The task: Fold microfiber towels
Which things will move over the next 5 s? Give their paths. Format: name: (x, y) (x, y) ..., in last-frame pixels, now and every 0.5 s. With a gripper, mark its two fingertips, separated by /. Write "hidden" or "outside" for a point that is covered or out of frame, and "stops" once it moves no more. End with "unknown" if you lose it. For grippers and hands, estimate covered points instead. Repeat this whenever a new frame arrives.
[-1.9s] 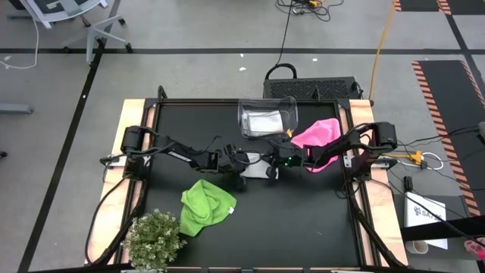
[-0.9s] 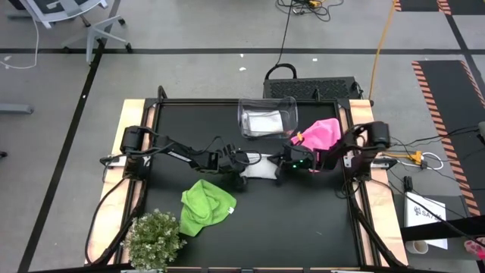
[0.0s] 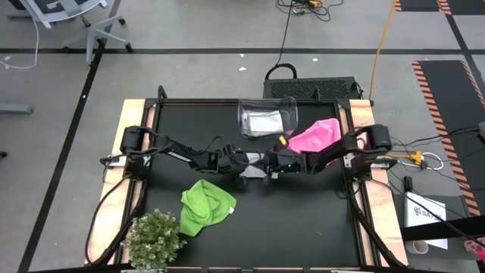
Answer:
robot's left gripper: (247, 166)/(247, 167) (247, 166)/(247, 167) (247, 167)/(247, 167) (247, 167)/(247, 167) (247, 167)/(247, 167) (246, 167)/(246, 168) (246, 167)/(246, 167) (246, 167)/(247, 168) (245, 156)/(245, 157) (248, 164)/(248, 164) (239, 168)/(239, 168)
robot's right gripper: (251, 164)/(251, 164) (247, 176)/(247, 176) (254, 174)/(254, 174) (255, 162)/(255, 162) (257, 161)/(257, 161) (265, 173)/(265, 173) (255, 163)/(255, 163) stops

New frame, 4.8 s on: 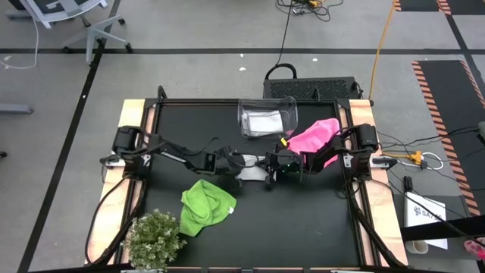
robot's left gripper: (244, 167)/(244, 168) (239, 165)/(239, 166) (240, 166)/(241, 167) (243, 169)/(243, 170) (243, 171)/(243, 171) (243, 173)/(243, 174) (243, 173)/(243, 173) (239, 164)/(241, 166) (231, 161)/(236, 166) stops
robot's right gripper: (257, 165)/(257, 165) (257, 164)/(257, 164) (268, 163)/(268, 163) (275, 173)/(277, 170) (273, 180)/(278, 176) (267, 178)/(271, 174) (267, 170)/(272, 167) stops

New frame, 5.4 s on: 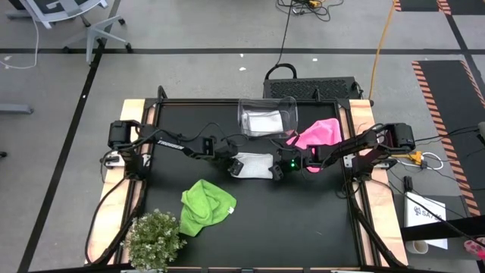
white microfiber towel: (252, 166) (249, 166) (250, 167) (255, 160) (261, 140) (264, 118) stops
robot's left gripper: (231, 163)/(238, 167) (232, 164)/(238, 168) (233, 167)/(234, 167) (235, 165)/(236, 165) (247, 140)/(248, 140) (250, 113)/(250, 113) (252, 113)/(252, 113) (252, 118)/(252, 118) (251, 119)/(251, 119) (249, 120)/(250, 121) (244, 116)/(250, 120)
robot's right gripper: (268, 169)/(272, 166) (261, 170)/(265, 167) (265, 171)/(266, 171) (268, 167)/(268, 167) (264, 146)/(264, 146) (275, 111)/(275, 111) (280, 113)/(280, 113) (283, 118)/(283, 118) stops

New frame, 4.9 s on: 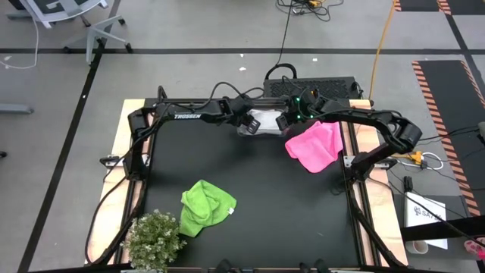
pink microfiber towel: (316, 145) (316, 145) (316, 145) (316, 145) (316, 145) (316, 145) (315, 145) (309, 151) (300, 162) (294, 166) (287, 172)
robot's left gripper: (246, 117)/(251, 121) (234, 111)/(240, 116) (220, 133)/(226, 140) (207, 150)/(213, 155) (211, 150)/(217, 156) (211, 150)/(217, 156) (213, 150)/(220, 156) (218, 144)/(224, 149) (244, 148)/(250, 153) (244, 156)/(248, 161) (256, 159)/(259, 165)
robot's right gripper: (280, 119)/(283, 117) (282, 121)/(285, 118) (278, 148)/(279, 145) (290, 167)/(291, 164) (312, 170)/(313, 166) (311, 173)/(312, 169) (311, 175)/(312, 171) (292, 170)/(292, 170) (291, 162)/(292, 162) (284, 163)/(284, 163) (268, 176)/(268, 176)

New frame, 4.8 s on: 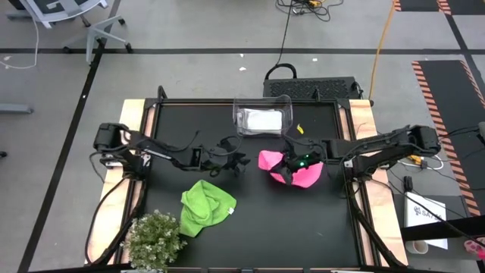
pink microfiber towel: (291, 168) (282, 179) (279, 181) (279, 181) (278, 181) (266, 167) (258, 156) (258, 152) (263, 150) (270, 149) (270, 167)
robot's left gripper: (247, 155)/(251, 160) (259, 162)/(261, 170) (251, 169)/(253, 176) (246, 166)/(248, 173) (246, 176)/(248, 183) (238, 166)/(238, 166) (227, 127)/(227, 127) (231, 137)/(231, 137) (238, 121)/(238, 121) (243, 152)/(243, 152) (239, 186)/(239, 186)
robot's right gripper: (270, 171)/(270, 171) (270, 175)/(270, 175) (273, 175)/(273, 175) (273, 175)/(273, 175) (272, 175)/(272, 175) (274, 172)/(274, 172) (296, 136)/(296, 136) (293, 150)/(293, 150) (298, 130)/(298, 130) (306, 155)/(306, 155) (301, 190)/(301, 190)

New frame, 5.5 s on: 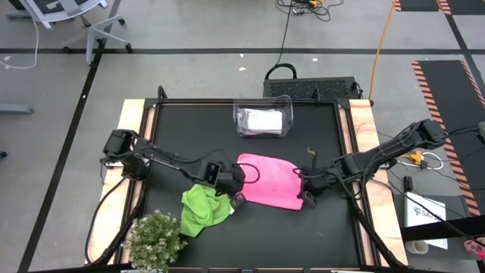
pink microfiber towel: (269, 181) (268, 179) (267, 176) (266, 174) (266, 172) (266, 172) (266, 172) (266, 172) (264, 175) (262, 177) (260, 177)
robot's left gripper: (240, 190)/(240, 191) (244, 169)/(244, 169) (242, 162)/(242, 162) (240, 155)/(242, 157) (240, 149)/(244, 155) (239, 151)/(242, 156) (239, 151)/(242, 156) (227, 147)/(231, 152) (245, 162)/(247, 168) (244, 168)/(245, 170) (244, 169)/(245, 171)
robot's right gripper: (299, 198)/(299, 198) (298, 184)/(298, 184) (297, 173)/(297, 173) (298, 171)/(300, 170) (299, 166)/(302, 164) (292, 166)/(294, 164) (290, 173)/(292, 170) (290, 174)/(293, 171) (284, 177)/(285, 176) (278, 183)/(278, 183) (285, 193)/(285, 193)

